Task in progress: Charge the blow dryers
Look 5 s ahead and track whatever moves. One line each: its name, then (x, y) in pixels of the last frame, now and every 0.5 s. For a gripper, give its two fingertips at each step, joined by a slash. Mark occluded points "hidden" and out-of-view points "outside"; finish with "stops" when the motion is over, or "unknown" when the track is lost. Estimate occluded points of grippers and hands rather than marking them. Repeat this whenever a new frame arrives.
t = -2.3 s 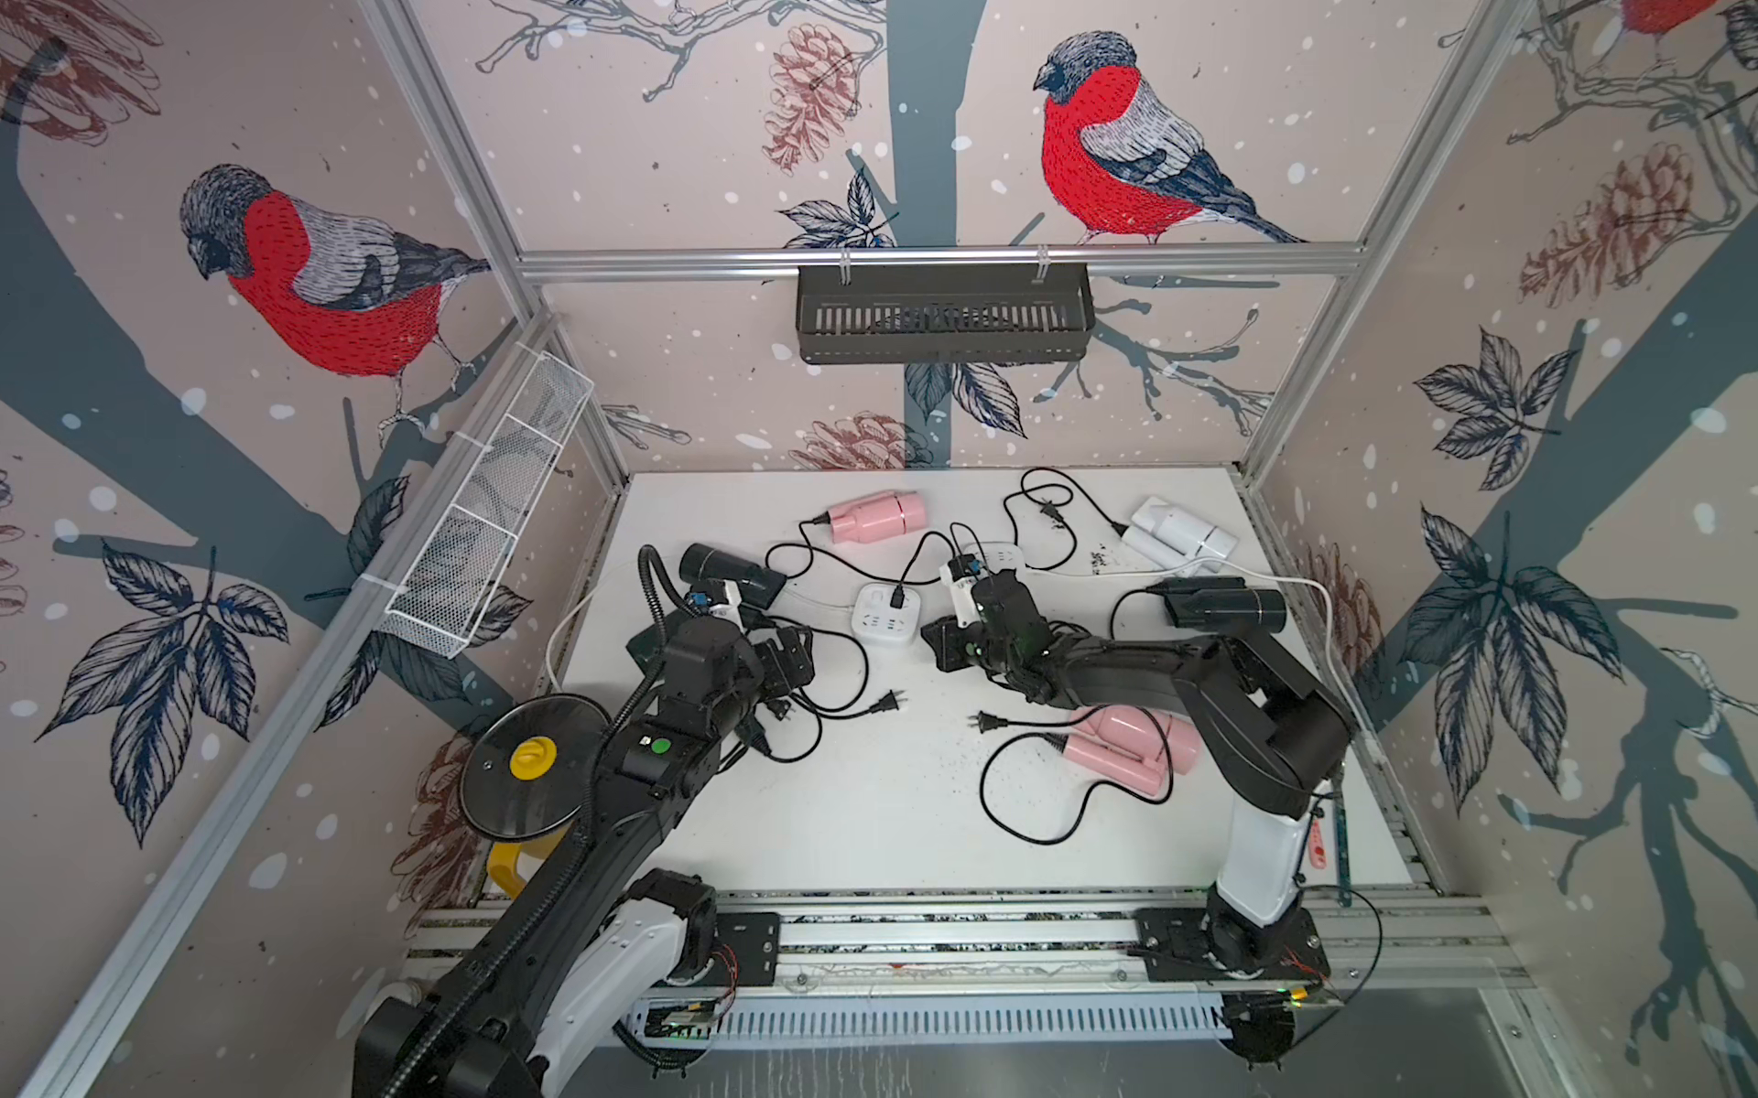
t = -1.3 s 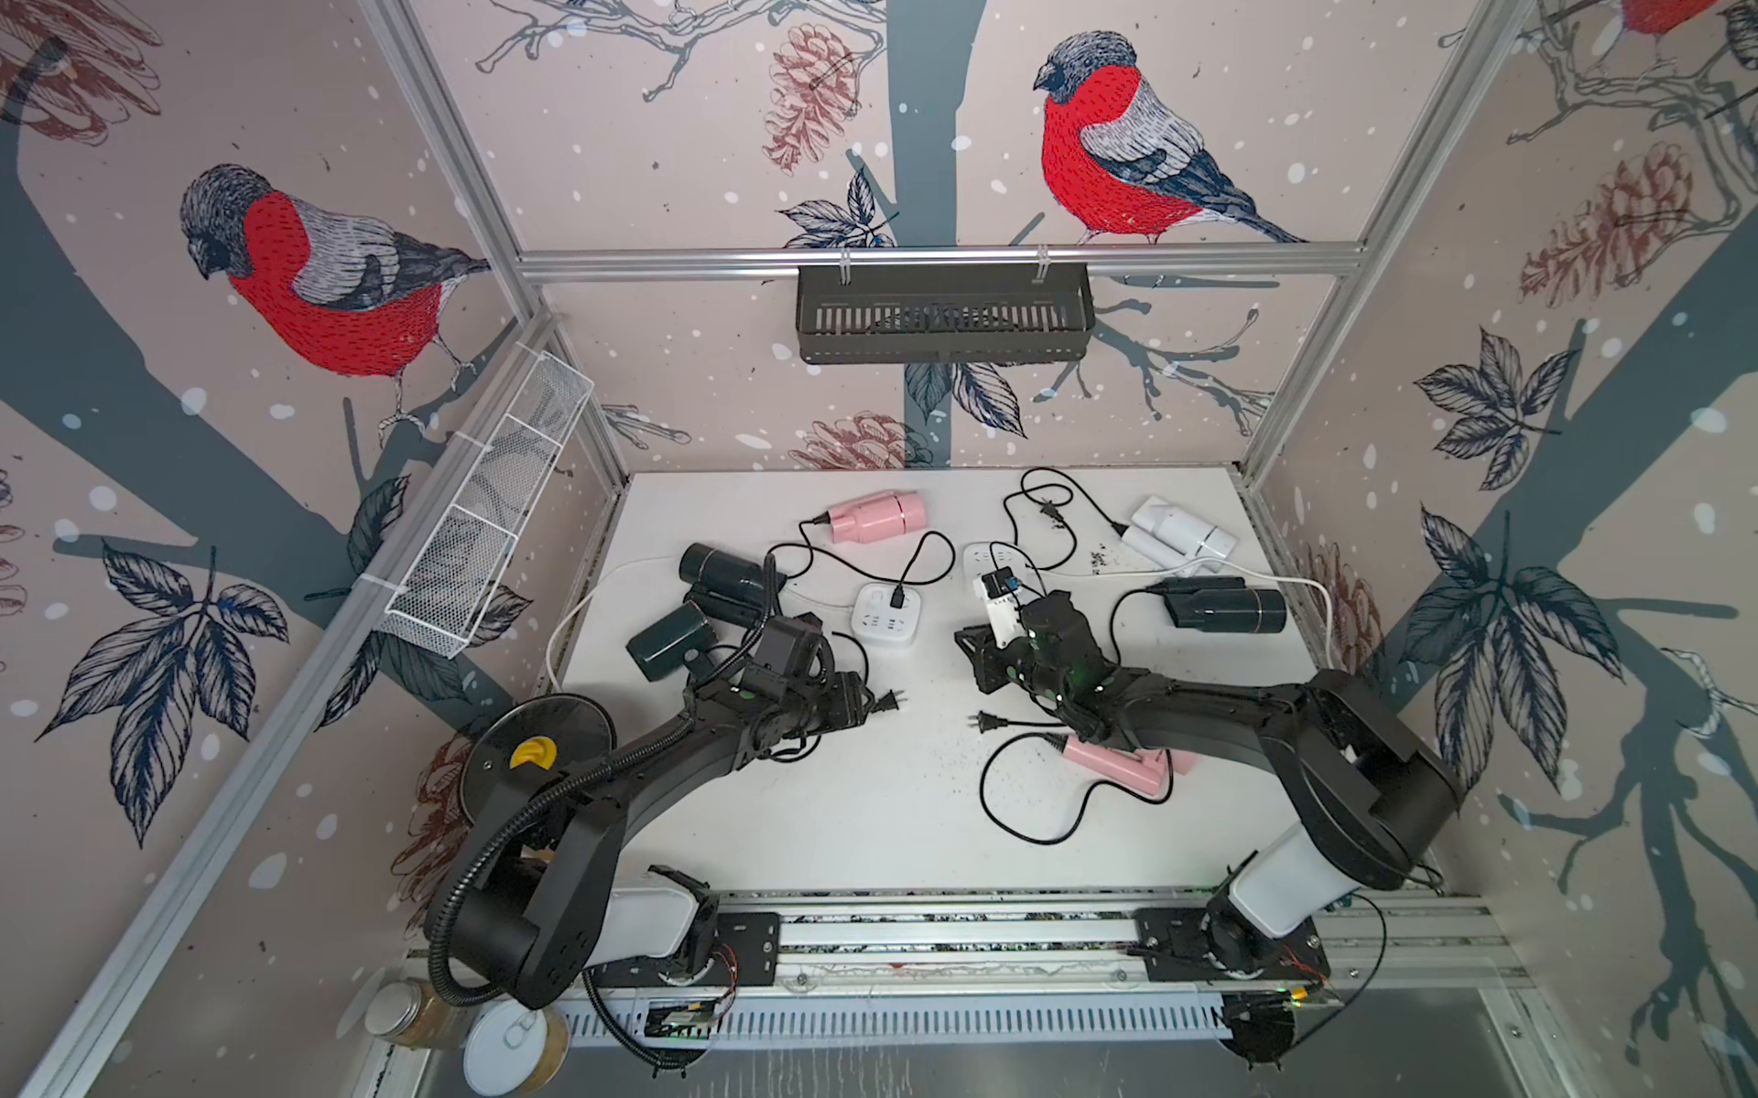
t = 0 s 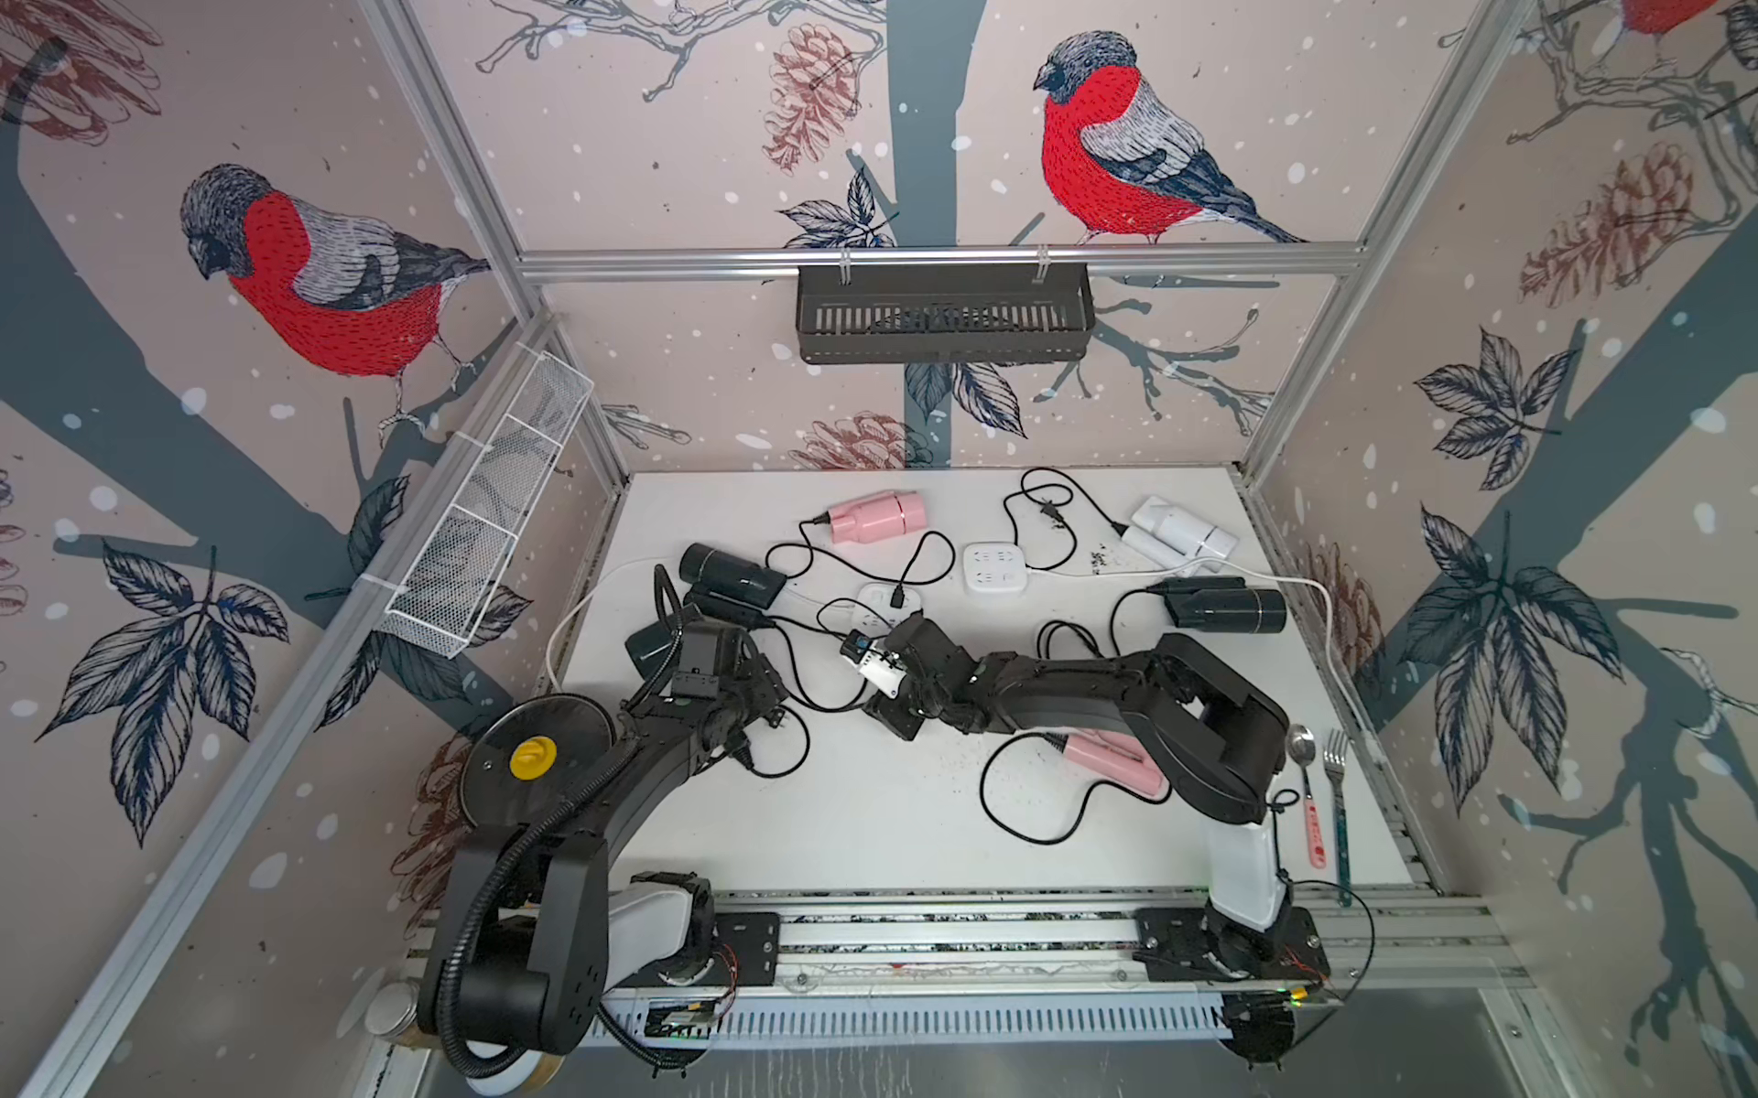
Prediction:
black plug of the black blow dryer: (884, 703) (905, 708) (909, 708) (909, 705) (907, 708) (910, 700) (911, 690) (909, 686) (909, 663) (898, 627) (870, 602)
robot's left gripper: (737, 705)/(777, 678) (740, 682)/(776, 657) (787, 700)/(815, 682) (813, 703)/(844, 685) (820, 704)/(850, 684) (836, 713)/(863, 688) (876, 696)/(892, 680) (897, 682)/(905, 672) (907, 680)/(910, 677) (896, 603)/(902, 603) (835, 473)/(845, 475)
robot's right gripper: (864, 711)/(881, 685) (899, 719)/(909, 706) (892, 715)/(906, 697) (905, 709)/(922, 690) (903, 719)/(918, 701) (910, 713)/(922, 699) (913, 699)/(925, 686) (911, 696)/(922, 684) (908, 702)/(925, 683) (935, 678)/(983, 643) (960, 659)/(1012, 634)

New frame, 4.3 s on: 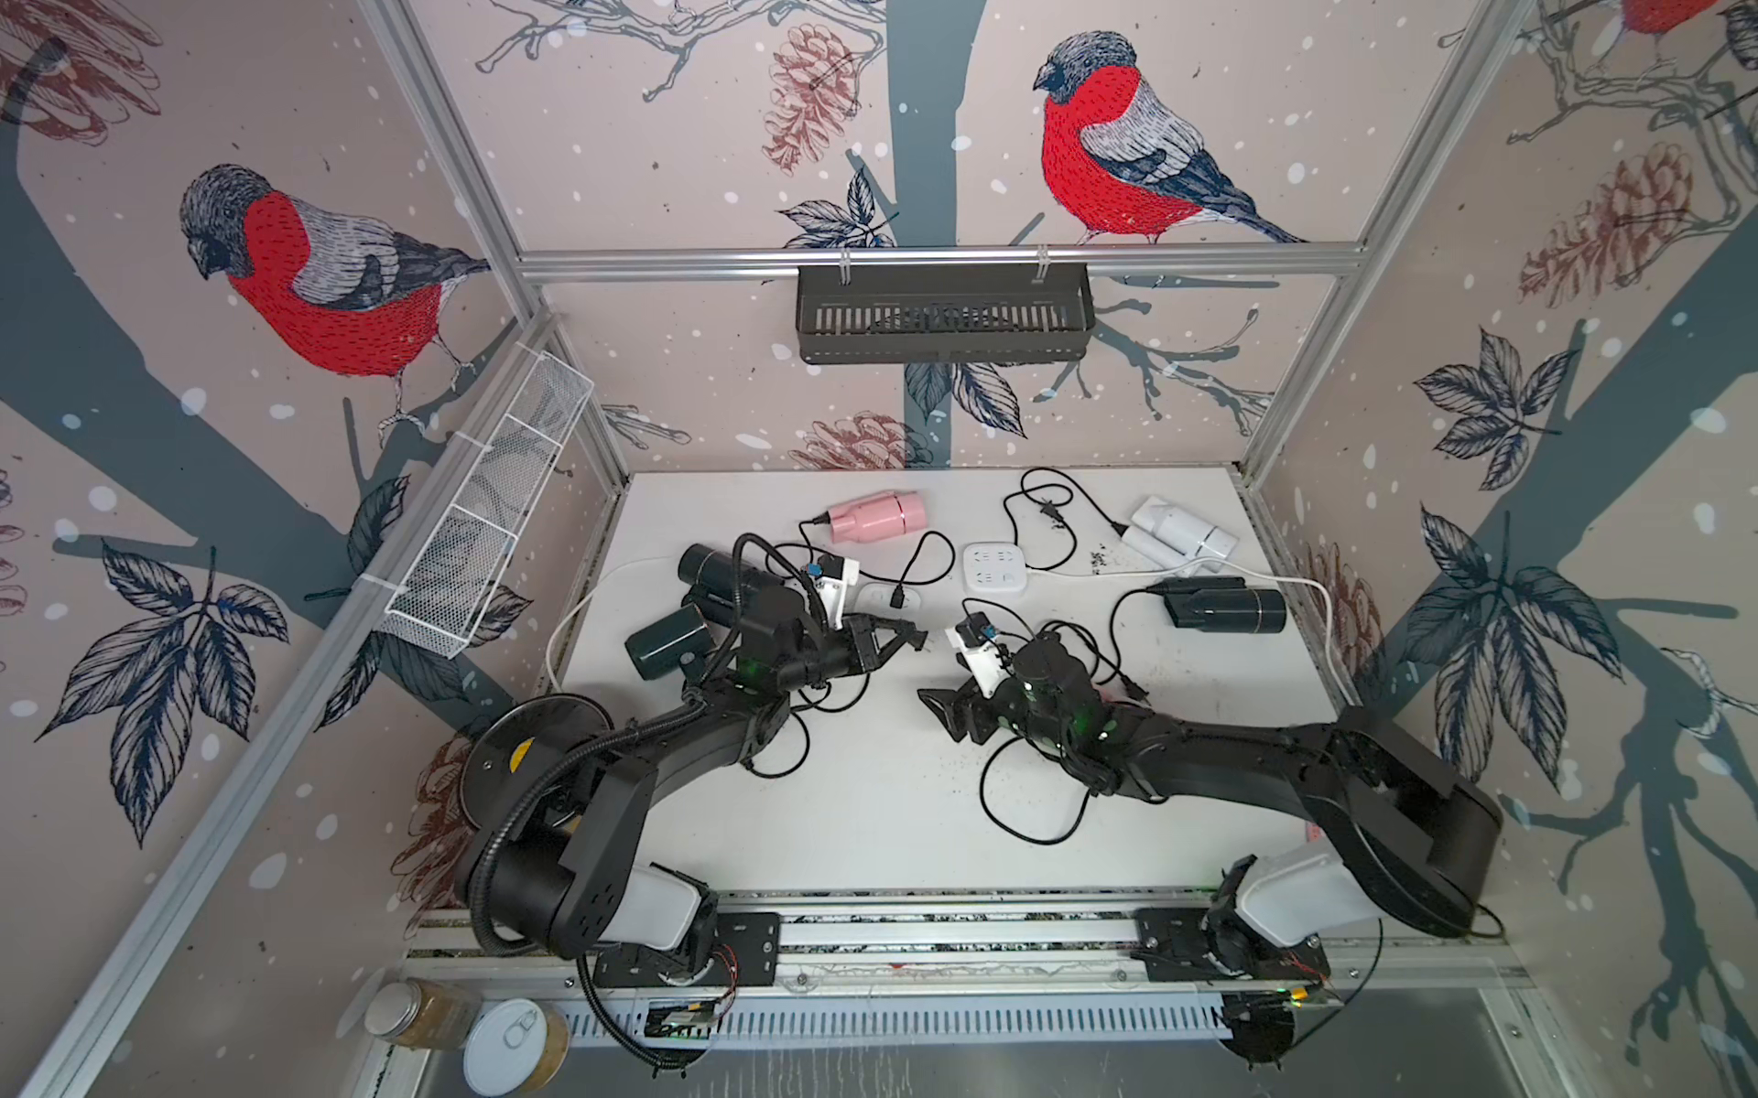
black plug of the black blow dryer: (909, 637) (881, 612) (853, 587) (824, 563) (843, 584) (862, 605) (866, 610) stops
robot's left gripper: (909, 630)/(914, 629) (852, 525)/(860, 525) (802, 436)/(812, 437) (826, 533)/(835, 535) (857, 592)/(865, 594) (870, 590)/(878, 592) (873, 594)/(881, 596) stops
robot's right gripper: (920, 693)/(957, 660) (951, 660)/(1003, 633) (966, 655)/(1016, 632) (966, 657)/(1016, 633) (952, 670)/(1003, 637) stops

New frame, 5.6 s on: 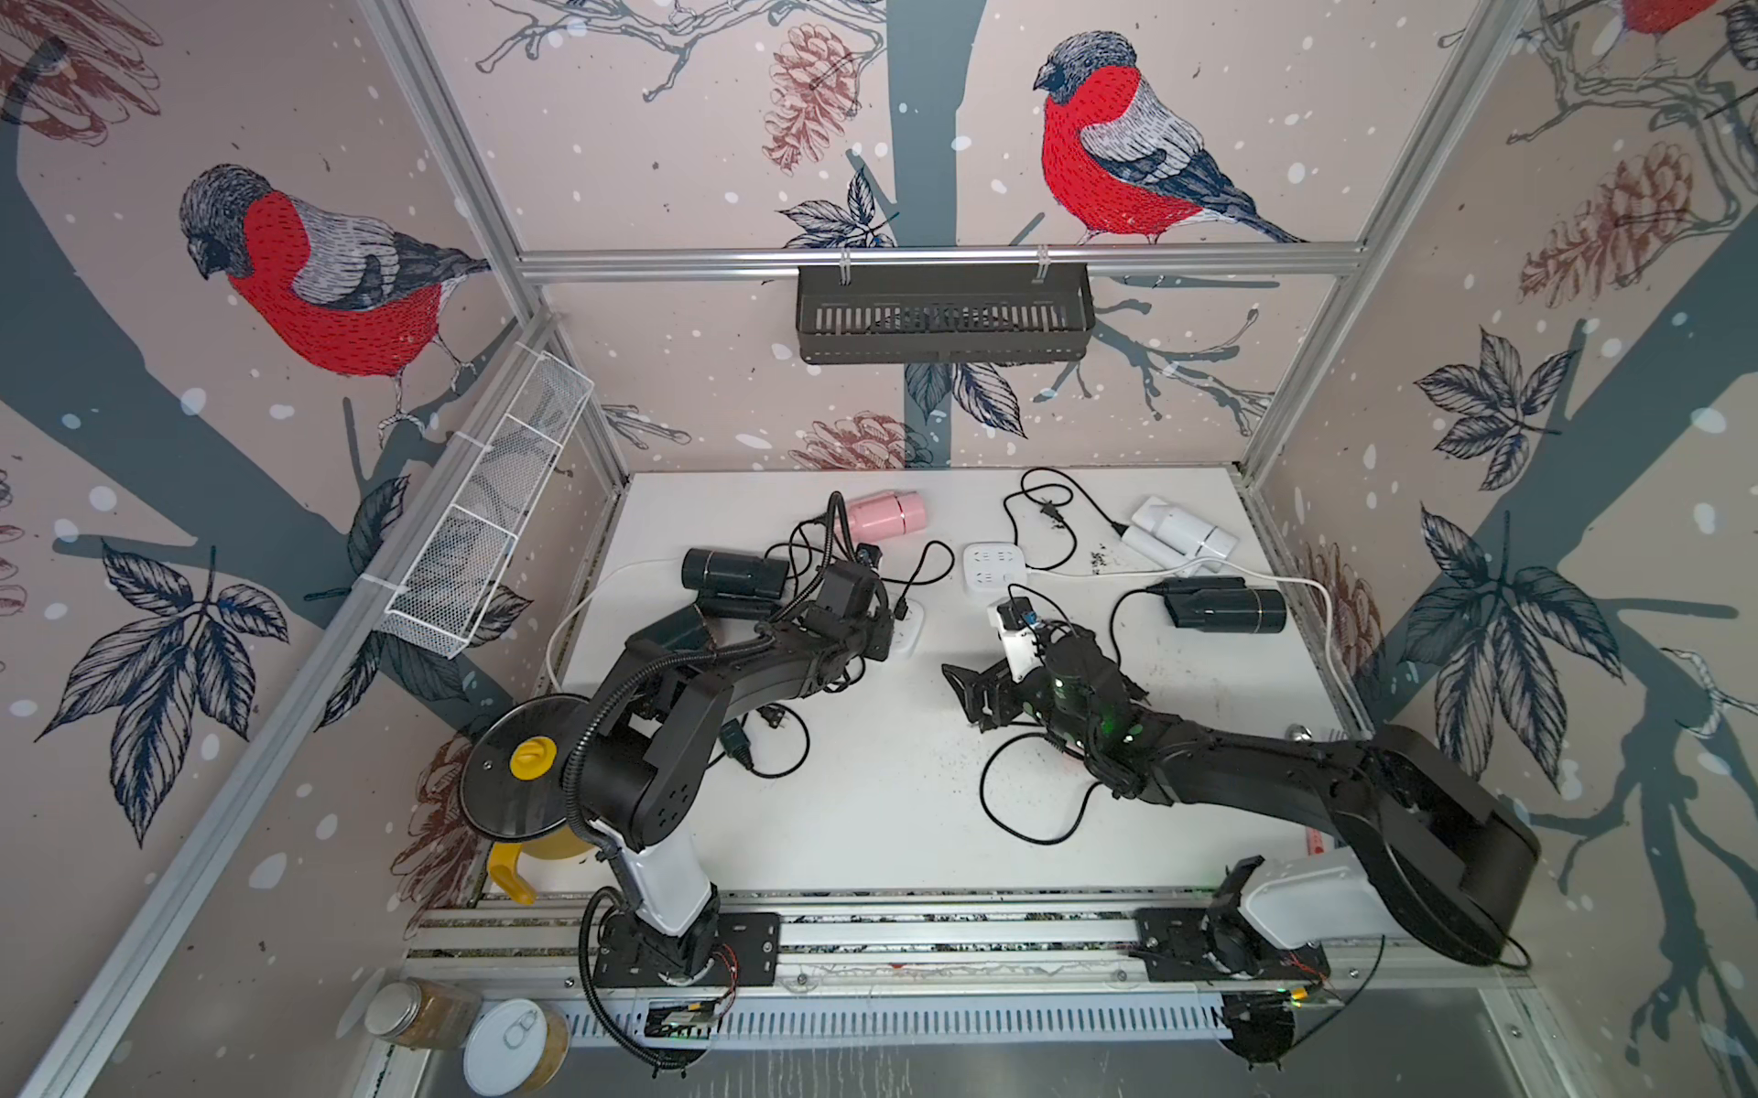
robot's left gripper: (871, 620)/(880, 622) (868, 617)/(876, 619) (865, 619)/(875, 622) (869, 592)/(890, 595) (833, 617)/(869, 613) (771, 664)/(815, 649) (738, 706)/(794, 674) (693, 726)/(744, 682) (694, 735)/(742, 693) stops
robot's right gripper: (944, 668)/(998, 635) (945, 670)/(999, 637) (948, 669)/(1002, 637) (966, 660)/(1021, 634) (965, 654)/(1018, 631) (918, 667)/(955, 647) (828, 722)/(854, 704) (801, 711)/(823, 697) (773, 720)/(792, 706) stops

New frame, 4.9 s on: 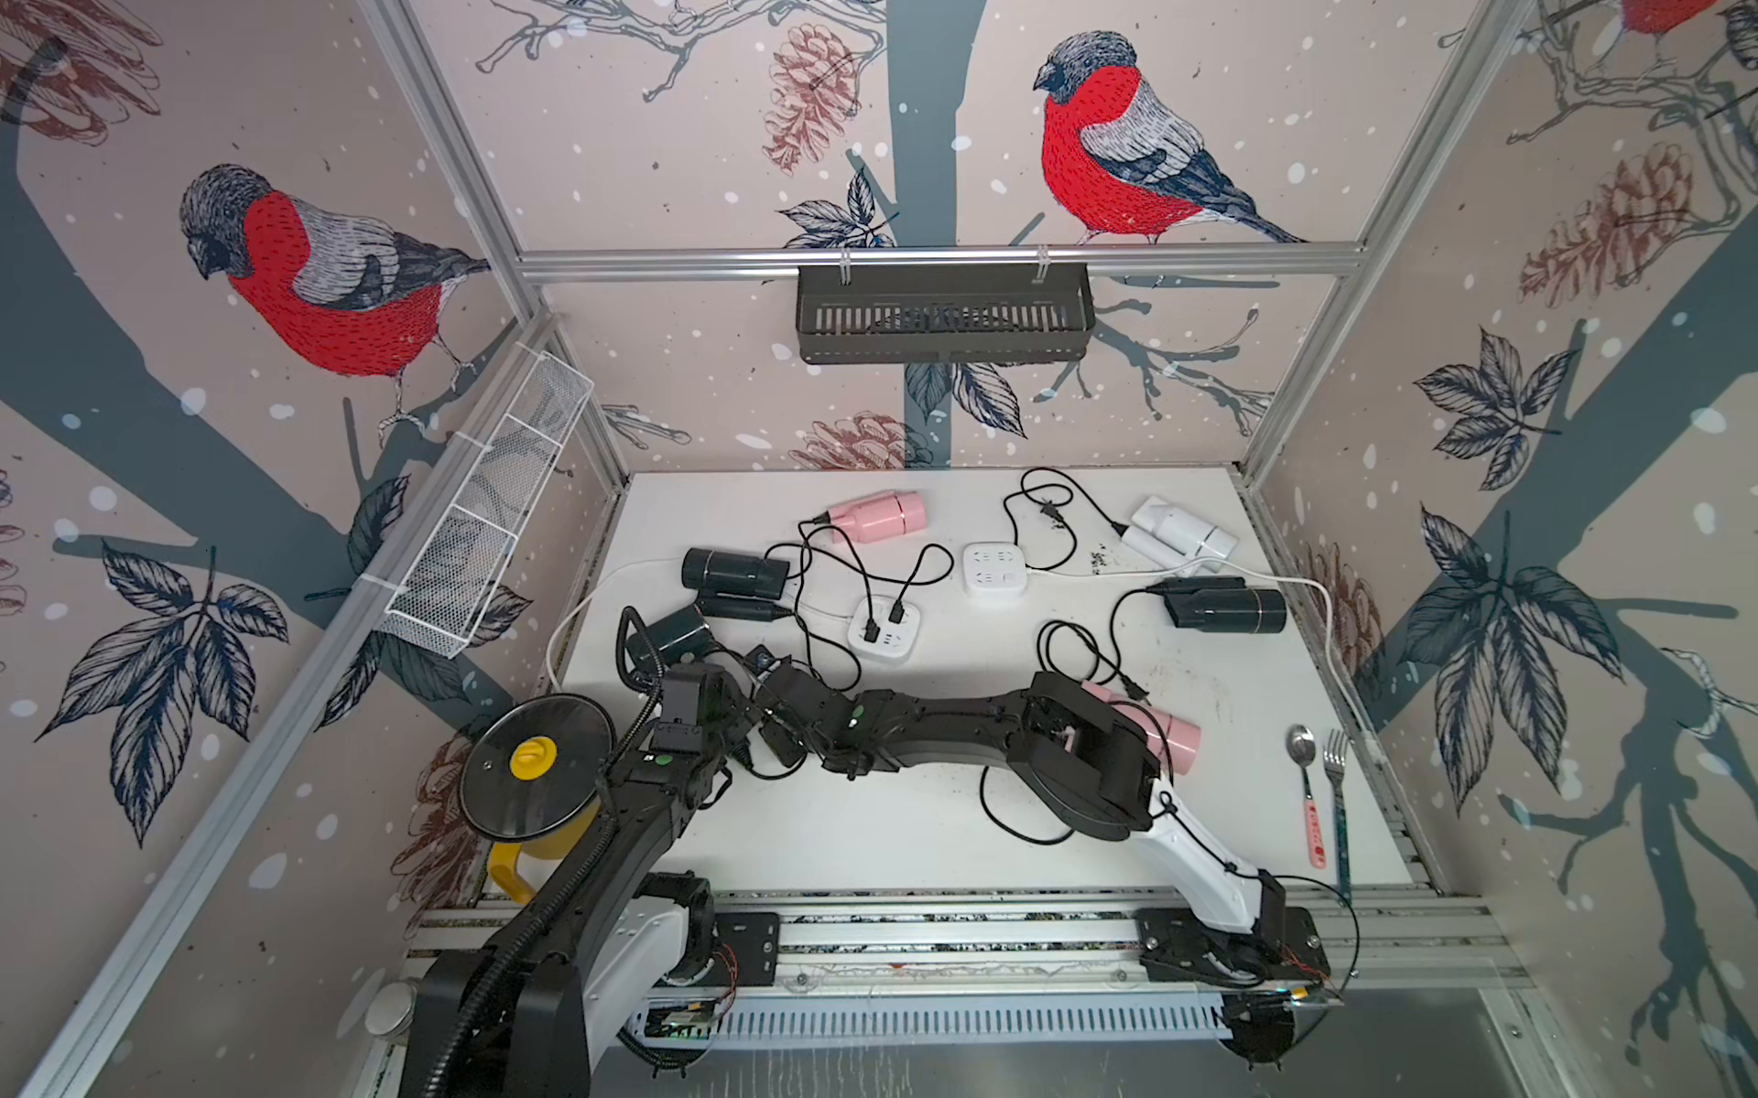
black plug of the dark green blow dryer: (766, 711) (800, 705) (830, 716) (830, 721) (838, 726) (880, 697) (920, 642) (946, 617) (927, 651) stops
robot's left gripper: (694, 738)/(736, 698) (703, 735)/(745, 696) (711, 719)/(752, 682) (712, 715)/(754, 679) (713, 713)/(755, 678) (722, 703)/(763, 669) (741, 676)/(778, 648) (775, 627)/(800, 616) (850, 656)/(861, 655) (900, 675)/(905, 677) (902, 651)/(905, 655)
robot's right gripper: (765, 720)/(782, 706) (794, 697)/(812, 681) (819, 711)/(839, 692) (815, 735)/(840, 712) (828, 735)/(841, 724) (870, 689)/(881, 679) (907, 638)/(919, 628) (941, 611)/(953, 602) (915, 652)/(924, 642) (920, 657)/(925, 649) (916, 671)/(918, 663)

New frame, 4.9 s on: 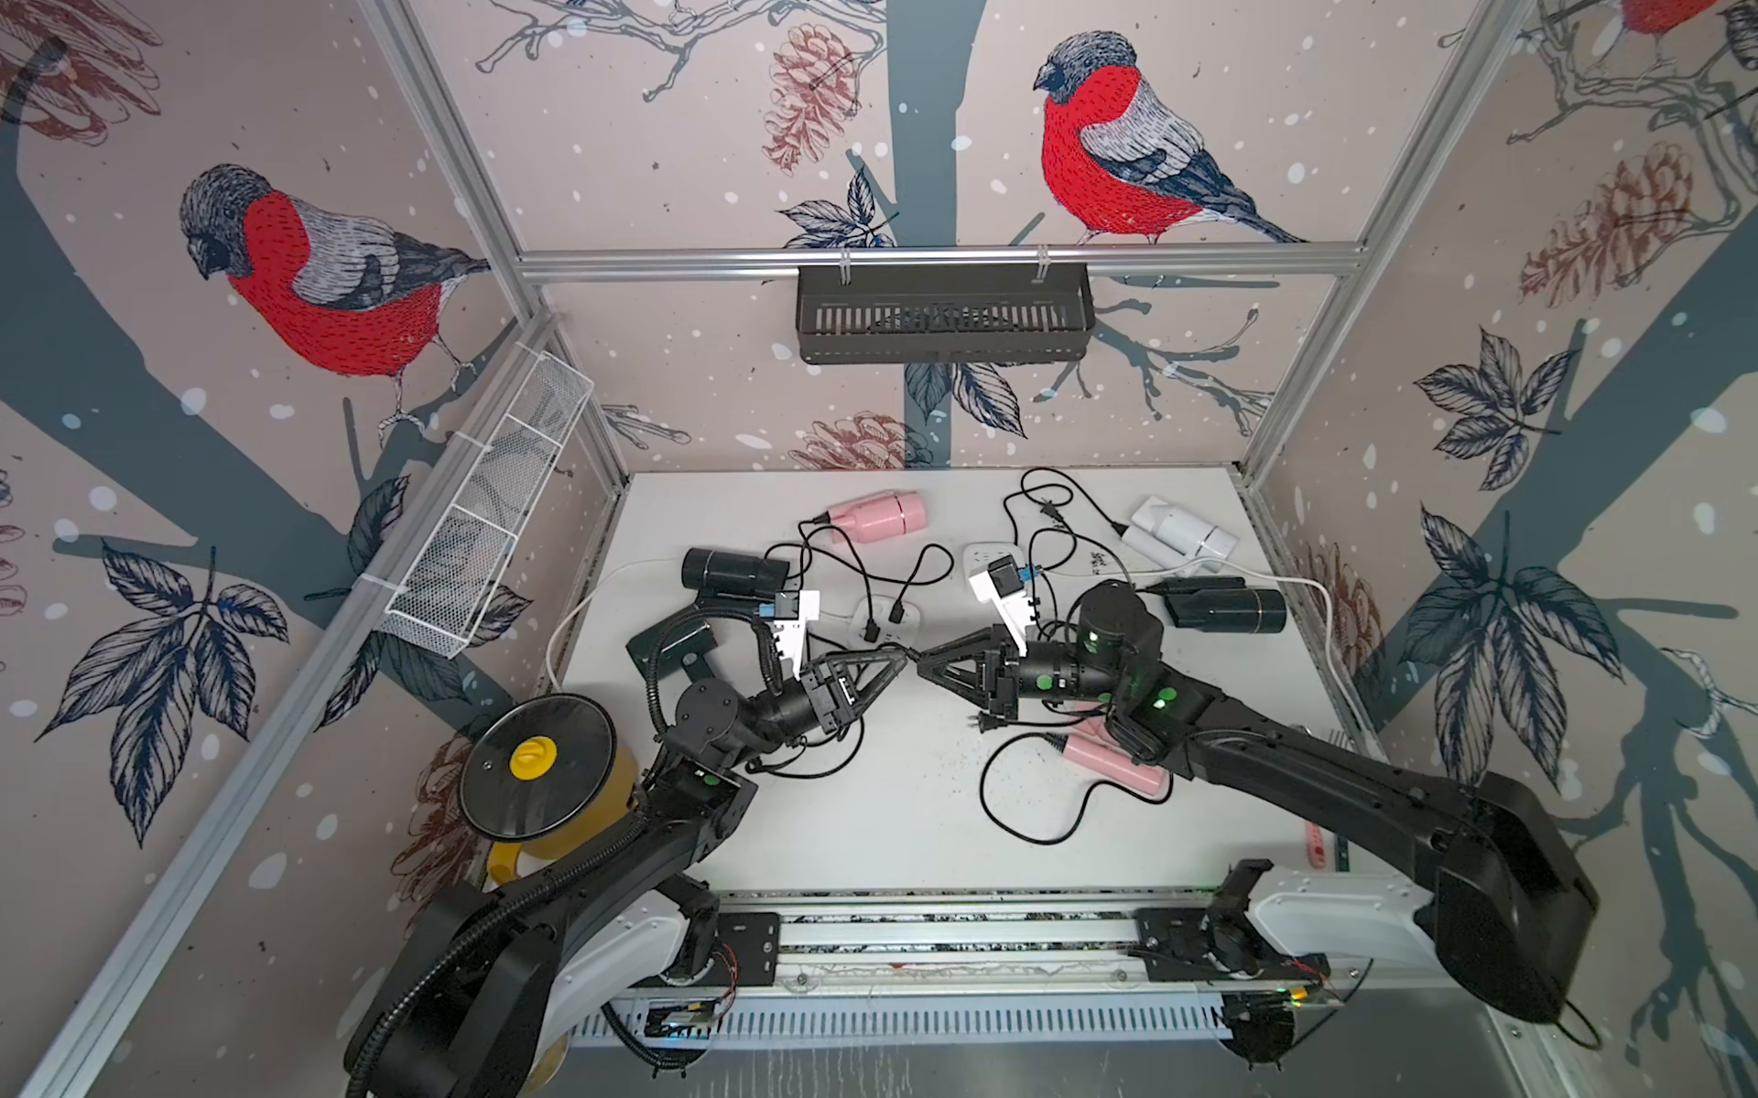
black plug of the dark green blow dryer: (923, 659) (923, 661) (923, 663) (924, 665) (929, 666) (933, 650) (926, 601) (912, 598) (884, 596) (889, 612) (890, 637)
robot's left gripper: (901, 653)/(904, 657) (907, 651)/(909, 653) (907, 649)/(908, 650) (910, 647)/(911, 648) (922, 657)/(924, 661) (926, 639)/(928, 641) (920, 593)/(924, 594) (907, 589)/(914, 589) (875, 584)/(884, 586) (884, 603)/(893, 605) (893, 617)/(903, 619)
robot's right gripper: (919, 668)/(921, 661) (910, 674)/(911, 667) (930, 679)/(931, 667) (933, 672)/(933, 667) (936, 670)/(937, 665) (949, 655)/(952, 639) (962, 614)/(987, 592) (991, 587)/(1037, 567) (994, 596)/(1049, 575) (985, 603)/(1039, 583) (984, 614)/(1038, 594)

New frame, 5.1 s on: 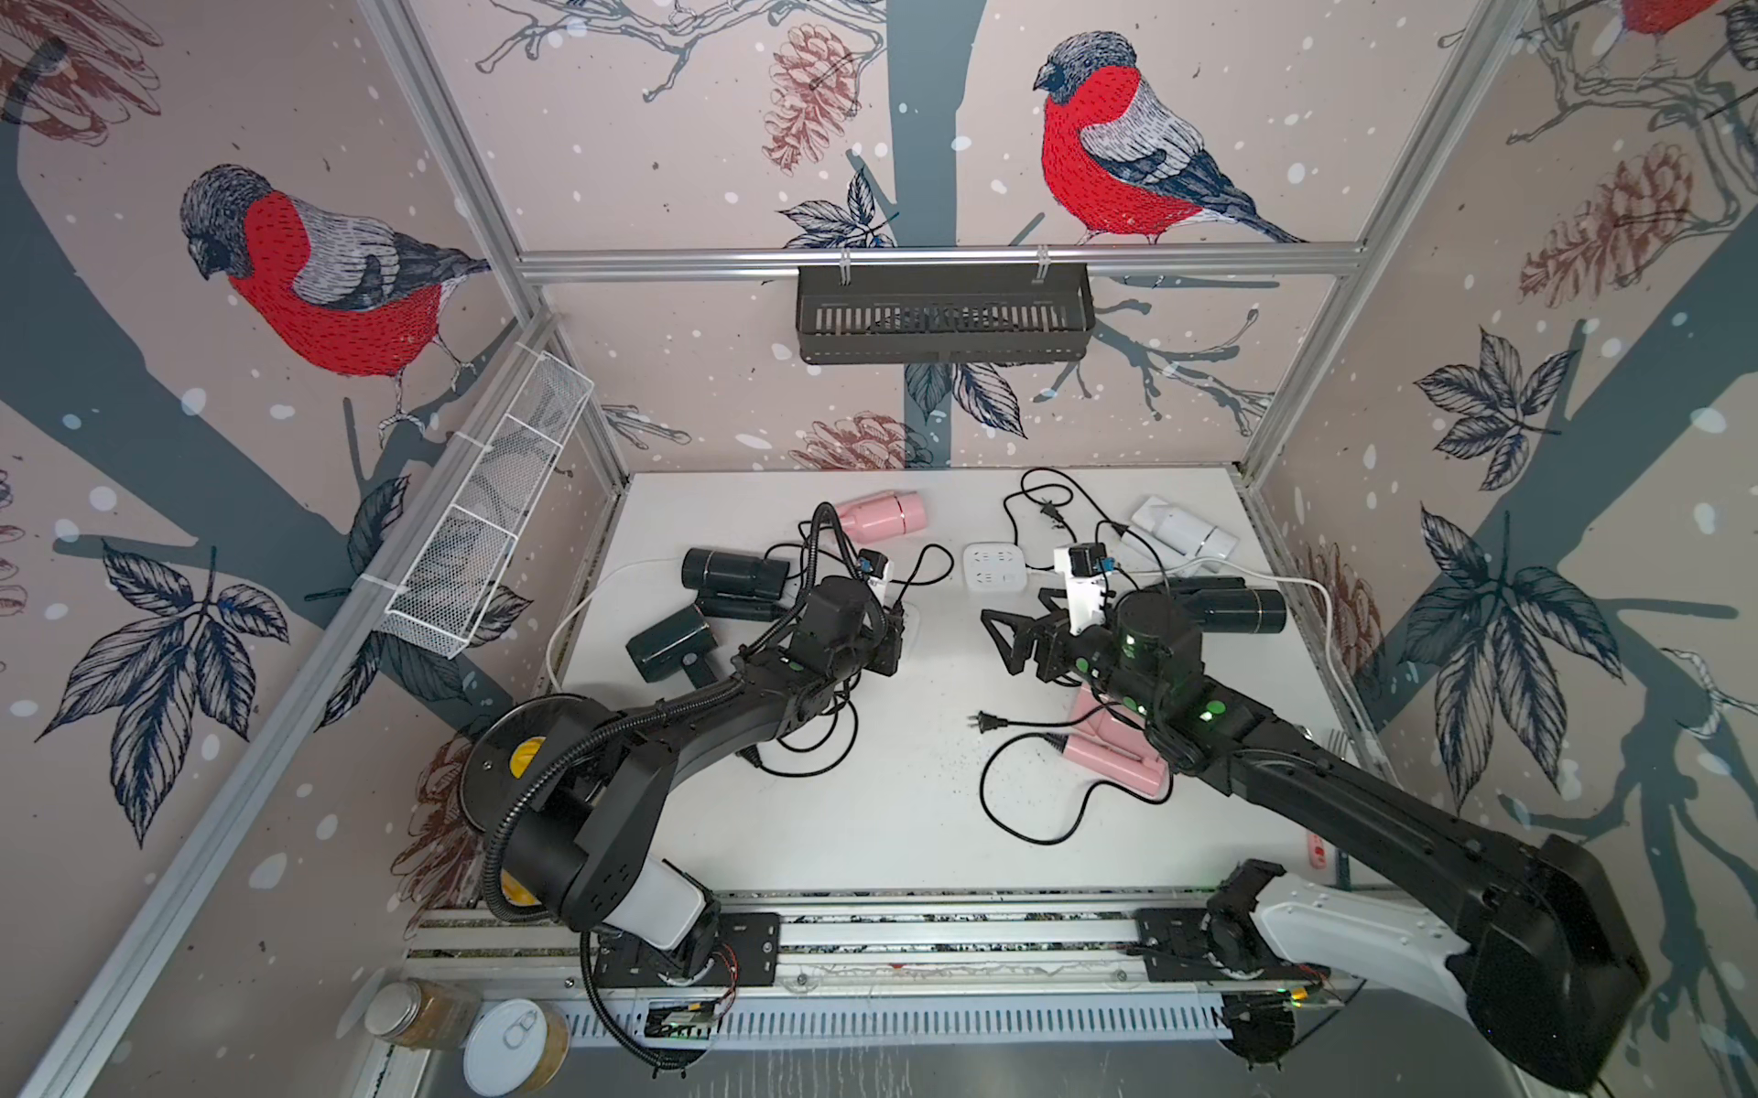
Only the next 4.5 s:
robot's right gripper: (984, 614)/(1038, 594) (980, 623)/(1033, 604) (973, 636)/(1025, 616) (966, 636)/(1018, 616) (967, 636)/(1019, 616) (967, 638)/(1019, 618) (966, 637)/(1018, 618) (964, 641)/(1016, 621) stops

